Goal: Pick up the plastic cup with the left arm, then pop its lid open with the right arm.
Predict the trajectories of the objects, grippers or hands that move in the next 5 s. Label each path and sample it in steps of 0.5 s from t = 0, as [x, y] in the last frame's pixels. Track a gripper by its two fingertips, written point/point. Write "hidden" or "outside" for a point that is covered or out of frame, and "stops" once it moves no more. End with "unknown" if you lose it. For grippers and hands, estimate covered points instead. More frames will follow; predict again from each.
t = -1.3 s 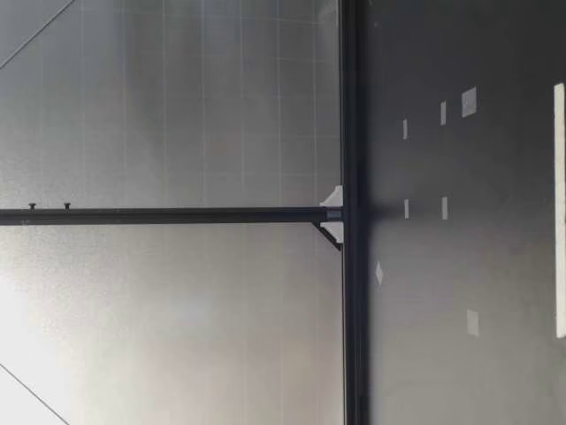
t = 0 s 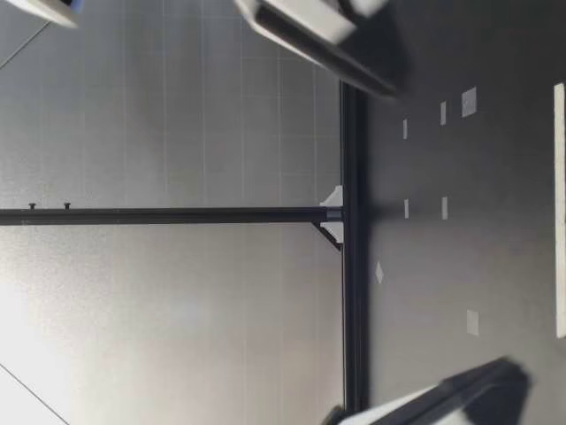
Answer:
translucent plastic cup: hidden hidden hidden hidden hidden hidden hidden hidden hidden [217, 250] [209, 242]
clear plastic lid: hidden hidden hidden hidden hidden hidden hidden hidden hidden [190, 237] [176, 232]
left gripper: [527, 376]/[506, 359] [549, 327]/[539, 303] [564, 280]/[564, 251] [564, 242]/[564, 218] [564, 212]/[564, 193] [564, 199]/[564, 182] [564, 188]/[564, 173] [564, 204]/[564, 189] [504, 225]/[500, 212] [254, 252]/[236, 250] [249, 241]/[229, 239]
right gripper: [407, 78]/[391, 96] [495, 81]/[482, 100] [564, 83]/[557, 103] [564, 79]/[564, 100] [564, 75]/[564, 97] [564, 75]/[564, 99] [564, 49]/[564, 75] [564, 31]/[564, 57] [490, 21]/[509, 47] [181, 60]/[274, 90] [142, 159]/[235, 186]

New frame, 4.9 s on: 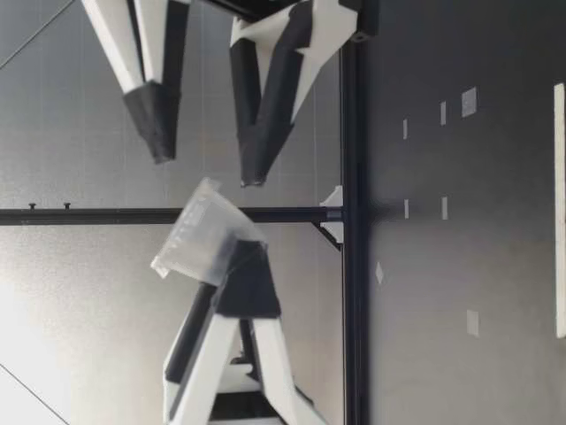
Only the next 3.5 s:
translucent plastic cup: [212, 239] [195, 254] [208, 254] [220, 253] [225, 253] [233, 249] [253, 243] [258, 239]
clear plastic lid: [184, 227] [144, 254] hidden hidden hidden hidden hidden hidden
left gripper: [252, 242]/[232, 239] [238, 239]/[219, 241] [250, 244]/[226, 244] [262, 249]/[233, 248] [266, 250]/[236, 248] [275, 247]/[244, 244] [295, 241]/[262, 239] [301, 237]/[268, 235]
right gripper: [164, 160]/[253, 184] [52, 155]/[164, 196] [75, 127]/[148, 171] [99, 99]/[132, 146] [110, 95]/[134, 142] [114, 94]/[137, 142] [111, 92]/[135, 140] [109, 89]/[133, 138]

